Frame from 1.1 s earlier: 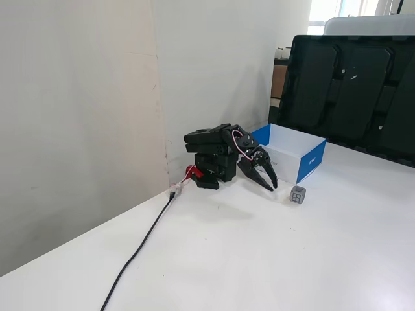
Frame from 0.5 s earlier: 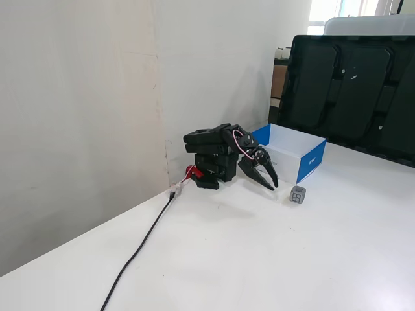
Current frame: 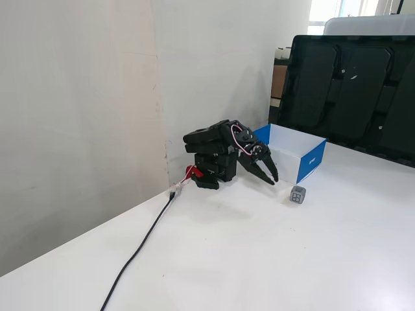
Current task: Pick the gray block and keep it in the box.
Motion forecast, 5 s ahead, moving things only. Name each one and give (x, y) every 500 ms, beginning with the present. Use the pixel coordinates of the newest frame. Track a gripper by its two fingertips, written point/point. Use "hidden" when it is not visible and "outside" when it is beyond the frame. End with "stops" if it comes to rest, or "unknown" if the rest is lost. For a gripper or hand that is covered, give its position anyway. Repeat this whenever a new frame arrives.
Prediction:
gray block: (298, 195) (298, 195) (297, 195) (297, 192) (296, 190) (296, 141) (283, 121) hidden hidden hidden hidden
black gripper: (273, 184)/(277, 181) (280, 180)/(297, 175) (286, 178)/(312, 173) (287, 185)/(308, 184) (289, 192)/(304, 194) (290, 146)/(305, 141) (285, 131)/(293, 123) (292, 154)/(306, 144) (281, 186)/(285, 183) (272, 191)/(276, 187) (269, 193)/(273, 190)

